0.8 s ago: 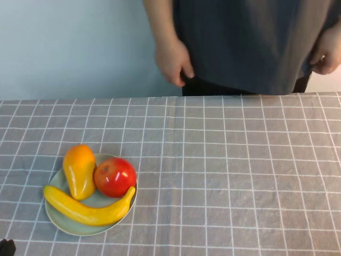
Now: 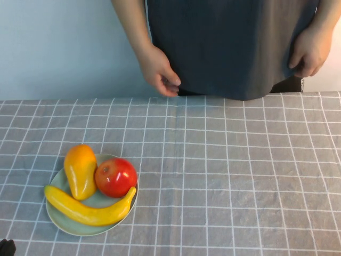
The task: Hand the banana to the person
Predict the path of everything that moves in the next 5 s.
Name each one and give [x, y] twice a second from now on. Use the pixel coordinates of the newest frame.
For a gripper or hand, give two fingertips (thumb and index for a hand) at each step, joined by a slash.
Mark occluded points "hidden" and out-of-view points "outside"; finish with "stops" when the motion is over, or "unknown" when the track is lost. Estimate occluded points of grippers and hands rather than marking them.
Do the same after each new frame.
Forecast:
yellow banana: [90, 210] [90, 210] [90, 210] [90, 210] [90, 210] [90, 210] [90, 210] [90, 210] [89, 215] [82, 182] [71, 125]
orange-yellow mango: [80, 171] [80, 171] [80, 171] [80, 171] [80, 171] [80, 171] hidden hidden hidden hidden [78, 179]
hand on the left: [178, 83]/[175, 95] [169, 84]/[161, 94] [172, 81]/[155, 108] [171, 79]/[154, 108] [170, 78]/[153, 108] [169, 76]/[153, 108] [167, 76]/[153, 108] [169, 77]/[153, 108] [174, 79]/[153, 108] [174, 105]/[171, 134] [172, 149]/[200, 176]
hand on the right: [291, 67]/[297, 75] [302, 69]/[307, 78] [287, 62]/[300, 74] [288, 64]/[299, 75] [289, 65]/[299, 76] [290, 67]/[298, 77] [291, 66]/[298, 76] [293, 66]/[300, 75] [299, 67]/[305, 76] [307, 68]/[313, 77] [314, 70]/[319, 79]
robot's left gripper: outside outside [2, 232]/[2, 232] [22, 222]/[22, 222] [56, 207]/[56, 207] [78, 230]/[78, 231] [88, 203]/[70, 234] [100, 206]/[82, 233] [97, 219]/[88, 232] [83, 206]/[74, 222] [68, 147]/[67, 169]

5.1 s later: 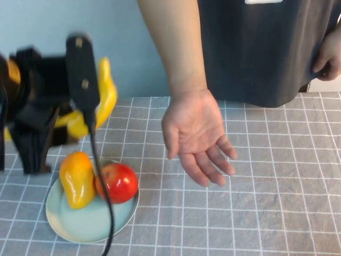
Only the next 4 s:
yellow banana: [68, 113] [173, 104] [178, 118] [174, 125] [173, 123] [172, 121] [172, 119] stops
hand on the left: [171, 157]/[206, 185] [139, 149]/[175, 182] [133, 137]/[166, 156] [131, 127]/[172, 161] [158, 127]/[168, 153] [176, 125]/[166, 147] [180, 122]/[167, 145] [182, 120]/[167, 143] [177, 121]/[165, 143]
hand on the right: [315, 70]/[321, 79] [312, 70]/[318, 78] [312, 68]/[318, 77] [311, 66]/[316, 75] [309, 67]/[314, 76] [307, 68]/[312, 76] stops
robot's left gripper: [77, 122]/[78, 144] [192, 115]/[189, 137] [200, 133]/[198, 153] [197, 105]/[194, 153] [58, 147]/[60, 150] [50, 227]/[50, 227] [46, 202]/[46, 202] outside outside

